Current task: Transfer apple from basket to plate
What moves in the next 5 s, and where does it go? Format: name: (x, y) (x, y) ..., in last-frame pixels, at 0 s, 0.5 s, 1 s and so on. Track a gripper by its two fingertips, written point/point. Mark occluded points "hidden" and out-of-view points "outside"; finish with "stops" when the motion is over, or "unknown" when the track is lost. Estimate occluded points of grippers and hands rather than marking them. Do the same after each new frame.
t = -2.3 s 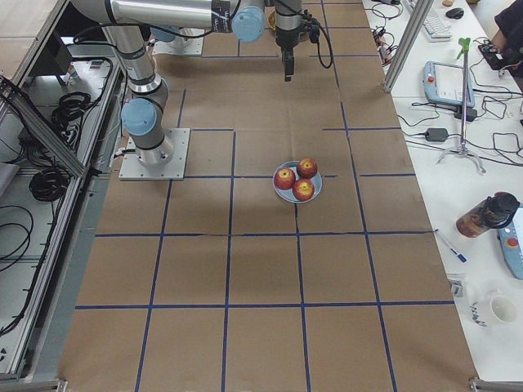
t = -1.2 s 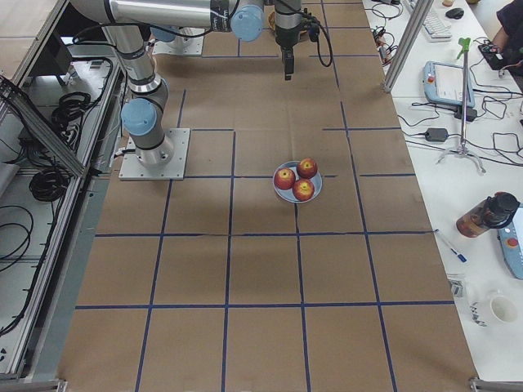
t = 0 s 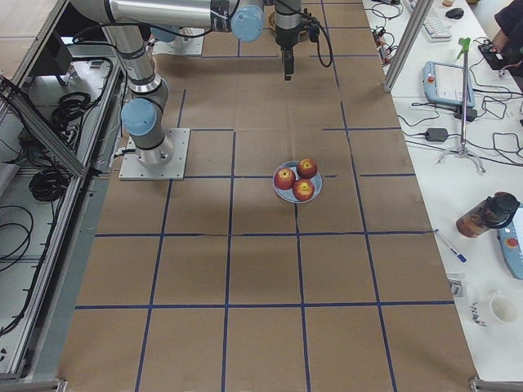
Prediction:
red-yellow apple: hidden hidden hidden hidden hidden hidden hidden hidden hidden (302, 52) (300, 74)
robot's left gripper: outside/(288, 4) outside/(288, 1) outside outside/(288, 8) (291, 8)/(288, 19) (292, 18)/(288, 28) (292, 21)/(290, 28) (297, 11)/(295, 18) (303, 18)/(301, 25) (303, 43)/(302, 50) (302, 70)/(301, 78)

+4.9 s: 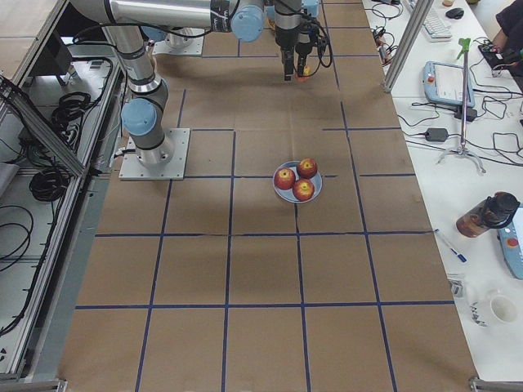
red-yellow apple: (302, 73) (295, 78) (290, 82) stops
robot's left gripper: (303, 65)/(302, 73) (296, 77)/(295, 85) (291, 79)/(289, 87) (289, 79)/(287, 88) (294, 64)/(292, 78) (298, 18)/(297, 31) outside outside stops
robot's right gripper: (285, 64)/(288, 81) (285, 64)/(288, 81) (285, 64)/(288, 81) (285, 64)/(288, 81) (285, 64)/(288, 81) (286, 63)/(288, 80) (287, 60)/(289, 77) (293, 53)/(295, 67) (296, 60)/(296, 73) (293, 72)/(293, 84) (289, 78)/(290, 89)

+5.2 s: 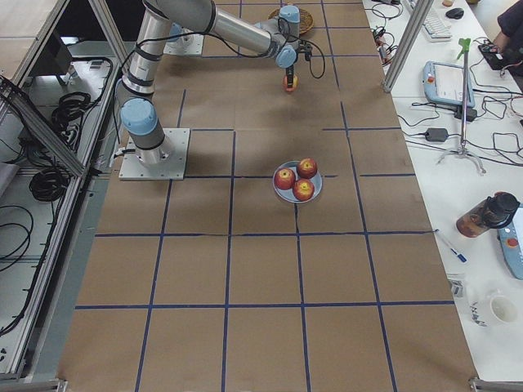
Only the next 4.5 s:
red-yellow apple: (290, 82) (297, 84) (303, 87) (303, 118) (302, 151) (301, 161) (301, 167) stops
robot's right gripper: (289, 79)/(290, 89) (295, 76)/(295, 84) (303, 83)/(303, 92) (303, 120)/(306, 130) (298, 153)/(301, 164) (296, 162)/(300, 173) (297, 164)/(300, 176) (302, 154)/(308, 173) (303, 113)/(308, 131) (288, 75)/(292, 92)

